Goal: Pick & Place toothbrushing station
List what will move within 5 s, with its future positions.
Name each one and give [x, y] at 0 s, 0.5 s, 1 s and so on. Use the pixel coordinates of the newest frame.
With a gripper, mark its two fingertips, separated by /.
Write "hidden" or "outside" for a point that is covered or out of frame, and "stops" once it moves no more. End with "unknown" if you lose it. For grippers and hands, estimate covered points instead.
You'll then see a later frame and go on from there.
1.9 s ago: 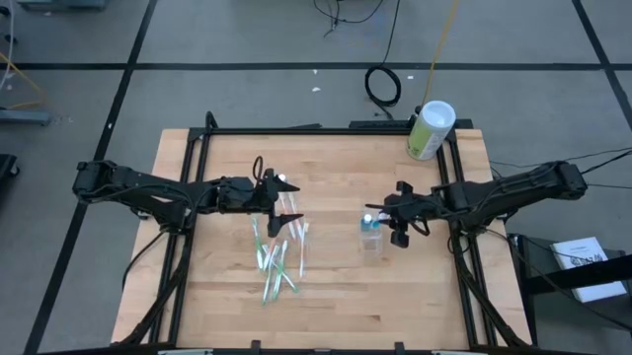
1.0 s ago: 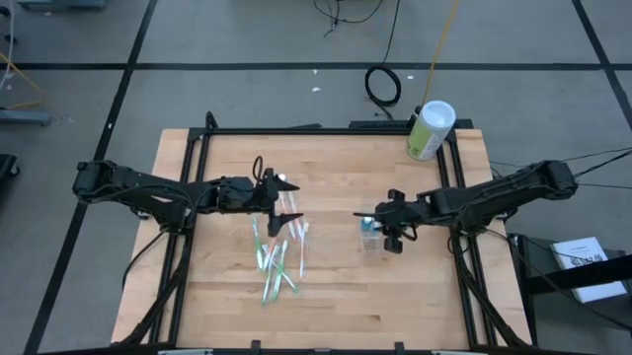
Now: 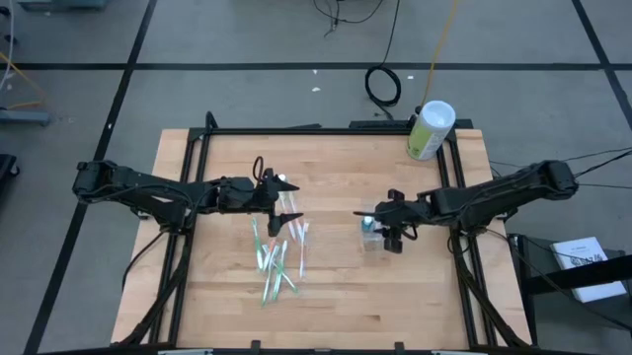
robot's left gripper: [300, 188]/[304, 213] [296, 187]/[301, 211] [278, 184]/[289, 201] [272, 185]/[284, 200] [276, 180]/[289, 193] [276, 174]/[289, 187] [277, 175]/[290, 187] [277, 175]/[290, 187] [281, 178]/[293, 190] stops
robot's right gripper: [374, 231]/[376, 221] [372, 225]/[373, 212] [368, 210]/[368, 195] [361, 211]/[361, 196] stops

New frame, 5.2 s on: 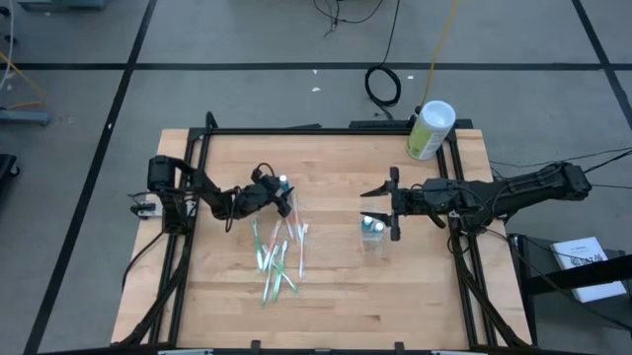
small teal mouthwash bottle: [284, 184] [285, 185] [285, 185] [287, 188] [295, 193] [314, 201] [330, 207] [333, 208] [333, 208] [333, 206] [343, 202]
robot's left gripper: [287, 178]/[295, 188] [287, 180]/[295, 189] [287, 180]/[294, 189] [291, 183]/[295, 188] [297, 183]/[301, 189] [324, 196]/[326, 204] [342, 202]/[343, 210] [342, 203]/[344, 210] [342, 202]/[344, 210] [342, 202]/[344, 212] [339, 199]/[344, 222]
robot's right gripper: [361, 211]/[361, 196] [361, 211]/[361, 196] [361, 211]/[361, 196] [360, 211]/[361, 196] [345, 215]/[345, 201] [335, 211]/[337, 197] [335, 211]/[337, 198] [335, 210]/[336, 199] [336, 206]/[336, 199] [336, 204]/[337, 199] [344, 196]/[345, 191]

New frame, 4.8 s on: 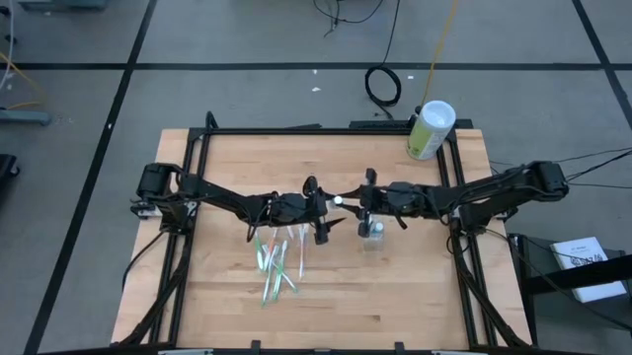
small teal mouthwash bottle: [333, 205] [359, 198] [373, 207] [374, 216] [373, 223] stops
robot's left gripper: [341, 199]/[345, 219] [336, 200]/[341, 225] [335, 197]/[340, 222] [335, 198]/[340, 221] [335, 198]/[340, 221] [329, 193]/[334, 217] [299, 187]/[306, 209] [283, 195]/[294, 211] [268, 188]/[284, 197] [267, 197]/[283, 208] [288, 210]/[301, 224]
robot's right gripper: [337, 201]/[338, 195] [362, 193]/[363, 188] [379, 203]/[380, 198] [376, 207]/[377, 204] [374, 207]/[374, 207] [376, 200]/[376, 199] [381, 199]/[383, 183] stops

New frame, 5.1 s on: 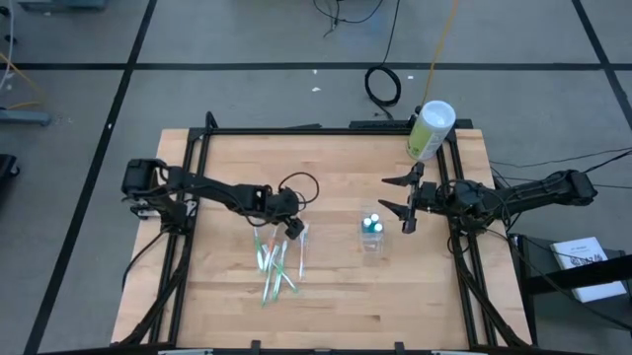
orange and white toothbrush: hidden hidden [273, 211] [274, 211] [275, 210] [280, 208] [281, 208] [284, 201] [287, 193] [289, 184] [325, 190]
robot's left gripper: [287, 211]/[300, 225] [267, 202]/[284, 213] [252, 201]/[272, 209] [271, 191]/[288, 201] [287, 196]/[299, 211] [268, 209]/[285, 221] [270, 211]/[286, 220] [276, 212]/[283, 216] [280, 210]/[284, 212] [283, 190]/[284, 191] [323, 193]/[323, 193]

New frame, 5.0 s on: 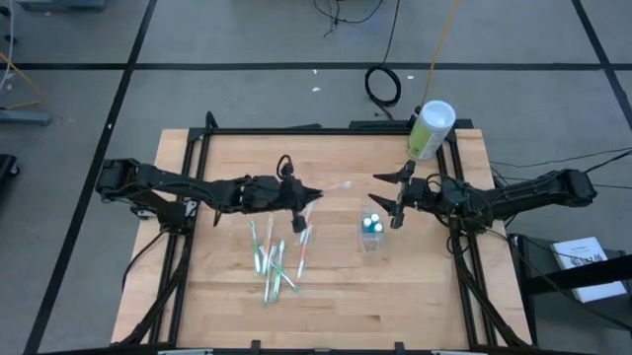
orange and white toothbrush: [325, 190] [334, 194] [335, 194] [335, 194] [337, 194] [337, 195] [354, 187] [374, 186] [375, 192] [371, 198] [371, 199]
robot's left gripper: [323, 193]/[323, 193] [330, 197]/[330, 197] [331, 196]/[331, 197] [331, 196]/[331, 197] [330, 195]/[331, 197] [330, 196]/[333, 210] [329, 199]/[332, 222] [327, 194]/[331, 216] stops
robot's right gripper: [368, 193]/[373, 176] [356, 195]/[361, 175] [350, 195]/[353, 178] [350, 192]/[352, 182] [351, 189]/[352, 184] [352, 187]/[352, 186] [367, 175]/[368, 174] [379, 176]/[380, 174] [379, 181]/[380, 180] [370, 181]/[371, 180] [371, 183]/[372, 182]

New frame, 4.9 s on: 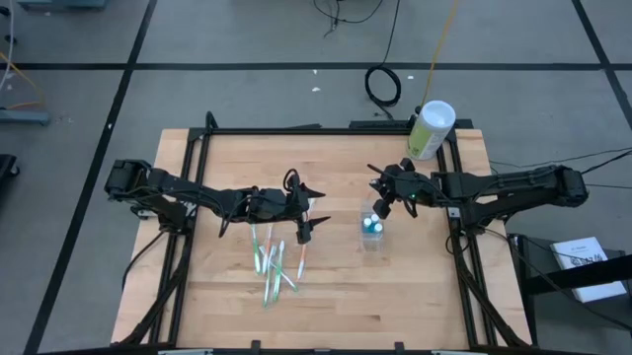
orange and white toothbrush: [307, 218] [307, 218] [307, 218] [307, 218] [307, 218] [306, 218] [299, 217] [292, 216] [286, 216] [284, 216] [297, 218]
robot's left gripper: [325, 195]/[330, 216] [326, 195]/[330, 216] [326, 195]/[330, 216] [324, 196]/[329, 217] [308, 197]/[317, 213] [302, 212]/[313, 224] [287, 205]/[298, 217] [283, 217]/[296, 227] [272, 217]/[285, 228] [276, 217]/[286, 226] [295, 223]/[298, 229]
robot's right gripper: [371, 183]/[372, 182] [371, 184]/[373, 181] [374, 181]/[380, 172] [383, 167]/[391, 159] [368, 178]/[373, 168] [367, 197]/[369, 185] stops

